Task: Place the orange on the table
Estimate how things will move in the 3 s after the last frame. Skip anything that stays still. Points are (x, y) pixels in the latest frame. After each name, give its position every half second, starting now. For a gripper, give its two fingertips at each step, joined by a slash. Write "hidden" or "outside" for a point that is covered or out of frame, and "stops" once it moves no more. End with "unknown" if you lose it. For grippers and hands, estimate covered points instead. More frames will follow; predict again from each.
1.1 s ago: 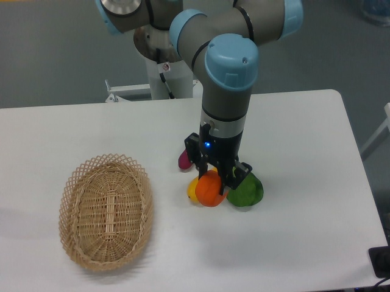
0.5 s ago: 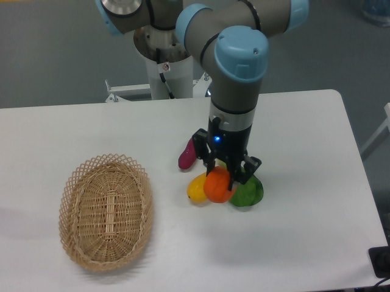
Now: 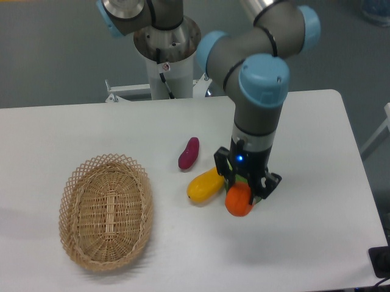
orange: (239, 200) (237, 221) (224, 226) (216, 227) stops
gripper: (247, 198)/(234, 190) (246, 223)/(234, 215) (230, 228)/(219, 222) (223, 226)/(211, 220) (223, 228)/(209, 220) (229, 229)/(205, 215) (236, 232)/(205, 216)

